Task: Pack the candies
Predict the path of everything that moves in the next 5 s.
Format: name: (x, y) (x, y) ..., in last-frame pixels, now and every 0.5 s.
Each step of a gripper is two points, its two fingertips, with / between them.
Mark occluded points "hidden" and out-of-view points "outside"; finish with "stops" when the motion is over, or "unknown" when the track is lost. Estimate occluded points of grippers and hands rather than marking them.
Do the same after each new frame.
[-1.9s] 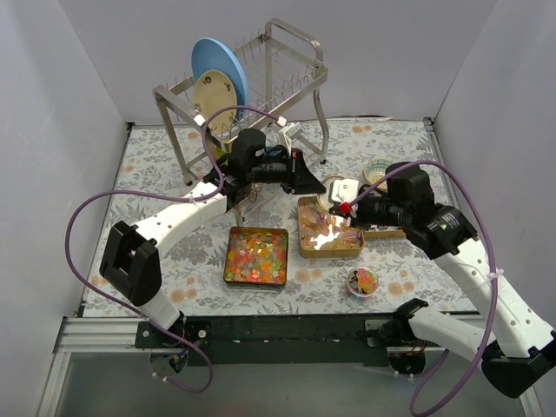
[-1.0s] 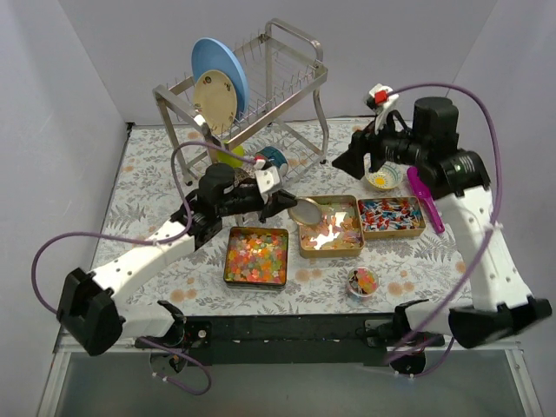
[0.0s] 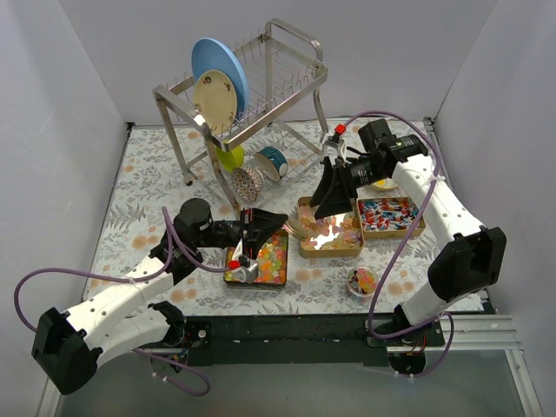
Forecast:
round gold lid: (295, 229) (302, 235) (305, 238) (308, 236) (318, 238) (342, 256) (367, 274) (367, 278) (367, 282) (368, 284) (371, 289)
robot's left gripper: (288, 219)/(288, 221) (295, 227)/(295, 230) (298, 224)/(298, 226) (300, 220)/(300, 223) (293, 184)/(298, 216) (288, 172)/(305, 206) (285, 180)/(306, 210) (283, 189)/(304, 217) (282, 192)/(302, 220) (285, 237)/(299, 268) (318, 276)/(323, 309)
robot's right gripper: (313, 215)/(309, 204) (306, 232)/(298, 215) (305, 238)/(294, 220) (303, 242)/(293, 223) (318, 243)/(314, 222) (368, 275)/(365, 244) (375, 295)/(368, 266) (365, 291)/(357, 263) (364, 299)/(354, 272) (364, 303)/(354, 274) (366, 308)/(358, 278)

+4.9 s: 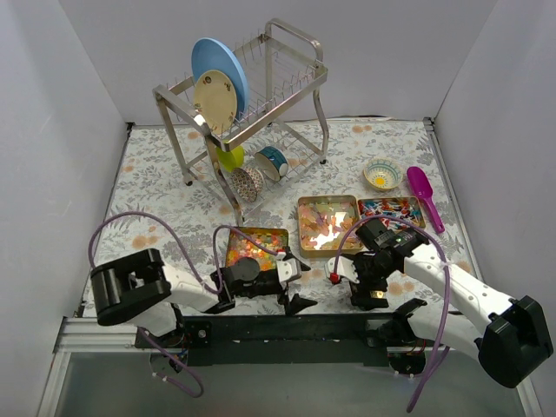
round gold lid: (371, 288) (372, 291) (374, 291) (369, 285) (367, 280) (367, 279) (367, 279) (367, 279) (370, 278) (374, 275) (376, 271)
glass jar of candies: (368, 290) (369, 293) (372, 293) (367, 288) (365, 283) (365, 283) (365, 282) (365, 282) (368, 284) (372, 280) (375, 276)
robot's left gripper: (311, 269)/(318, 302) (330, 283)/(336, 314) (342, 276)/(350, 307) (322, 275)/(332, 306) (317, 278)/(324, 310) (311, 282)/(317, 314) (311, 279)/(317, 312) (317, 280)/(322, 312) (351, 279)/(354, 311) (350, 257)/(362, 286) (356, 273)/(364, 305)
robot's right gripper: (365, 308)/(358, 278) (368, 308)/(362, 278) (376, 307)/(371, 276) (364, 300)/(363, 270) (360, 296)/(361, 267) (354, 295)/(354, 266) (350, 292)/(349, 263) (339, 261)/(340, 232) (360, 245)/(371, 220) (363, 240)/(374, 217) (366, 238)/(377, 214)

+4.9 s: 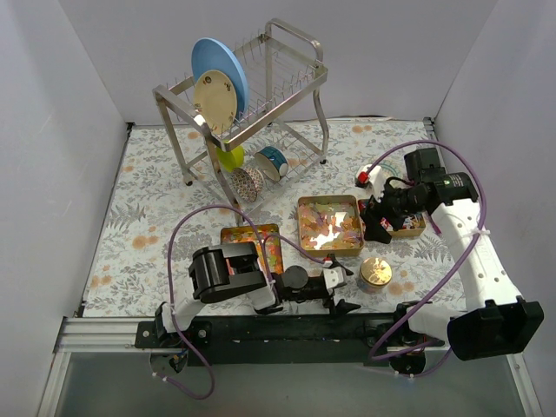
round gold lid: (376, 271) (378, 270) (366, 271) (350, 273) (347, 275) (347, 276) stops
glass jar of candies: (374, 276) (376, 275) (364, 276) (349, 279) (346, 280) (346, 281) stops
robot's left gripper: (354, 273)/(361, 305) (365, 264)/(377, 294) (360, 265)/(371, 291) (342, 271)/(351, 296) (339, 271)/(349, 296) stops
robot's right gripper: (365, 237)/(375, 213) (374, 241)/(386, 217) (384, 247)/(392, 223) (360, 274)/(357, 258) (346, 282)/(342, 273) (339, 283)/(337, 275) (352, 265)/(350, 256) (345, 280)/(342, 270) (353, 273)/(345, 245) (354, 289)/(340, 263) (353, 290)/(339, 263)

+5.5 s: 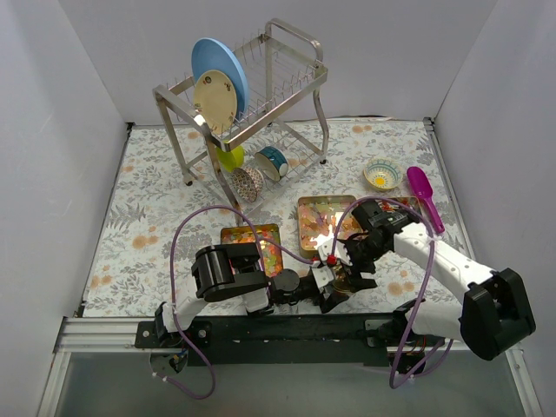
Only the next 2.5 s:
robot's left gripper: (336, 271)/(346, 297) (337, 271)/(347, 296) (335, 269)/(345, 294) (334, 269)/(345, 294) (328, 272)/(338, 301) (317, 278)/(326, 309)
robot's right gripper: (351, 290)/(341, 264) (347, 291)/(344, 265) (343, 290)/(344, 264) (342, 289)/(344, 263) (343, 291)/(344, 263) (352, 289)/(353, 260)

